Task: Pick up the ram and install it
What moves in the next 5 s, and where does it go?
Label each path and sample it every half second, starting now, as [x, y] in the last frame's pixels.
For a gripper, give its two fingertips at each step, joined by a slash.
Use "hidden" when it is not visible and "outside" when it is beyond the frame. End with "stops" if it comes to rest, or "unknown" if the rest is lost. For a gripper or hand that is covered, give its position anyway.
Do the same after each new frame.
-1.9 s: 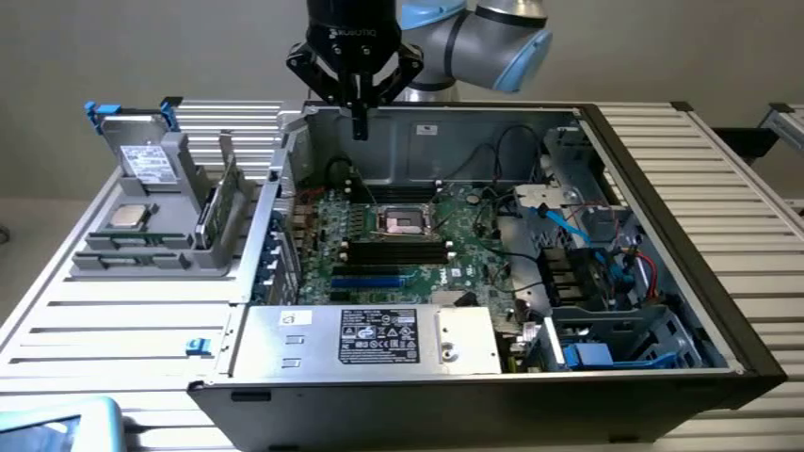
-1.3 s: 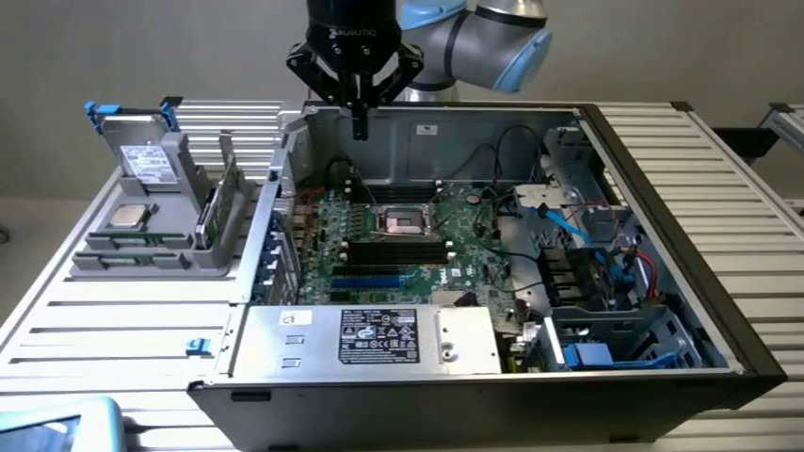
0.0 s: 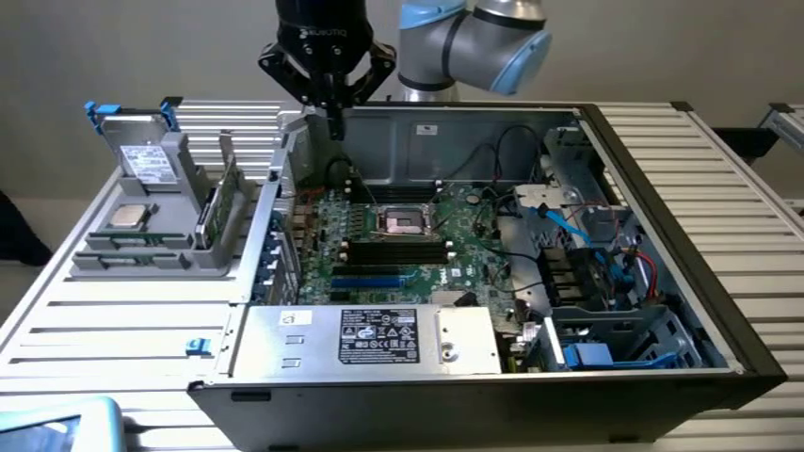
gripper: [341, 133]/[340, 133] [326, 133]/[325, 133] [307, 133]/[306, 133] [286, 133]/[285, 133] [265, 133]/[264, 133] [244, 134]/[243, 134] [222, 135]/[221, 135] [201, 137]/[200, 137] [181, 140]/[180, 140] [160, 143]/[159, 143] [140, 145]/[139, 145]

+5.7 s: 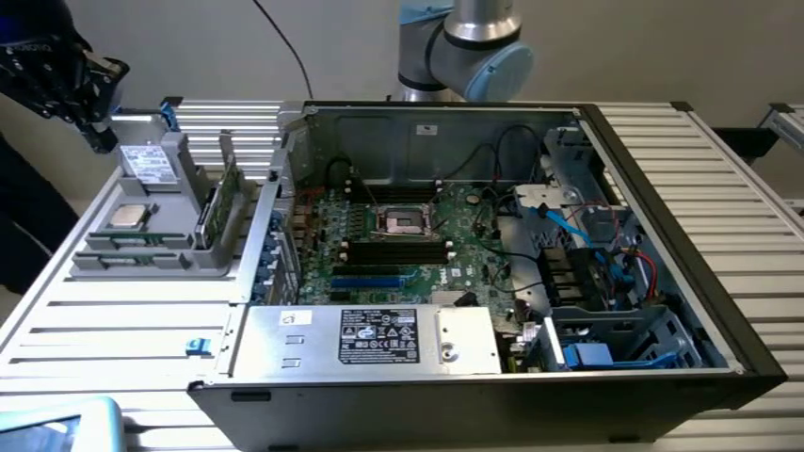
gripper: [110, 146]/[109, 146] [90, 146]/[89, 146] [78, 142]/[78, 142] [73, 142]/[73, 142] stops

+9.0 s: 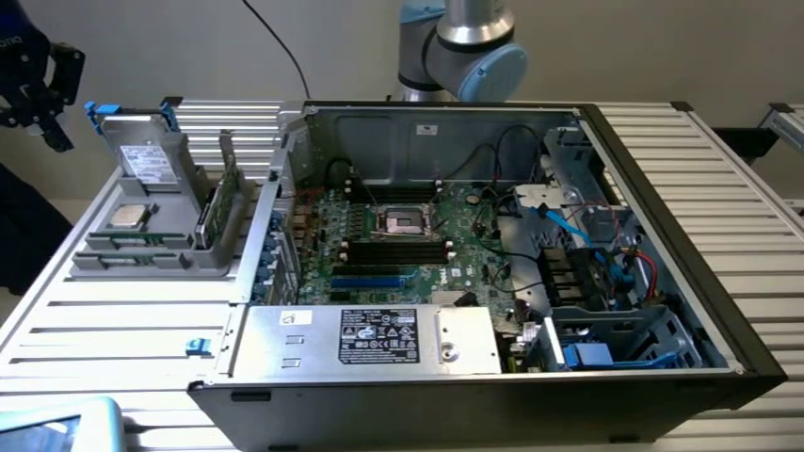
gripper: [62, 145]/[62, 146] [60, 149]/[59, 150] [62, 150]/[61, 150] [63, 150]/[62, 150] [64, 150]/[63, 150] [64, 150]/[64, 151] [65, 150]/[64, 151] [65, 150]/[65, 151] [68, 148]/[63, 153] [72, 143]/[58, 157] [76, 146]/[60, 164]

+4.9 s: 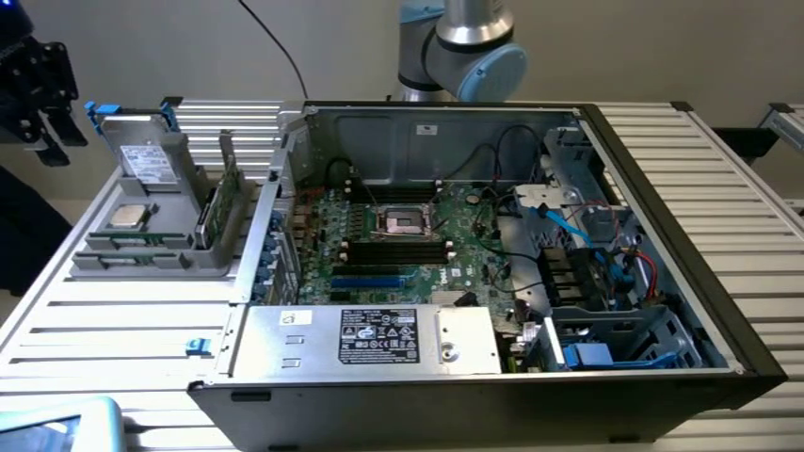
gripper: [75, 145]/[58, 162] [82, 151]/[67, 169] [89, 158]/[75, 175] [93, 164]/[79, 182] [97, 170]/[83, 188] [102, 176]/[89, 193] [108, 181]/[96, 199] [112, 187]/[100, 205] [115, 192]/[103, 210] [118, 198]/[107, 216] [119, 202]/[108, 220]

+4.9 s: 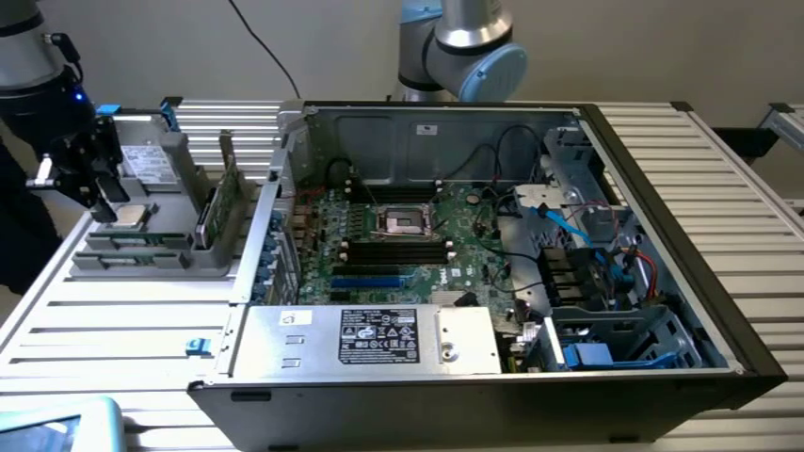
gripper: [119, 201]/[108, 219] [119, 202]/[108, 220] [122, 206]/[111, 224] [124, 213]/[113, 231] [127, 221]/[116, 240] [132, 228]/[122, 246] [136, 233]/[125, 252] [139, 237]/[129, 256] [141, 242]/[132, 260] stops

